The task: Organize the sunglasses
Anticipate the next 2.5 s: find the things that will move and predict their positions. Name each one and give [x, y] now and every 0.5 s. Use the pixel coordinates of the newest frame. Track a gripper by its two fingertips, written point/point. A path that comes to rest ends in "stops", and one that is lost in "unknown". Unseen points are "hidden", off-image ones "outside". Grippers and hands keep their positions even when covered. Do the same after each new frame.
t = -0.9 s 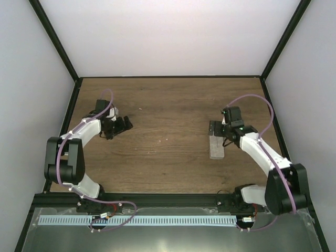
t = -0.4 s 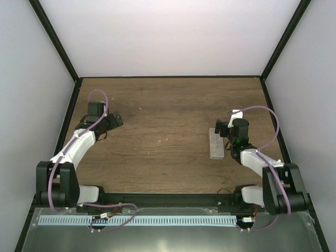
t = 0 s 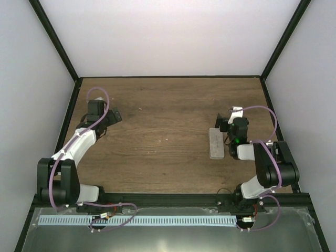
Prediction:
robot's left gripper: [101, 119]/[118, 112] [94, 114]/[112, 110] [95, 117]/[113, 115] [92, 117]/[111, 114] stops
robot's right gripper: [219, 114]/[237, 115] [220, 114]/[239, 115] [224, 115]/[243, 118] stops

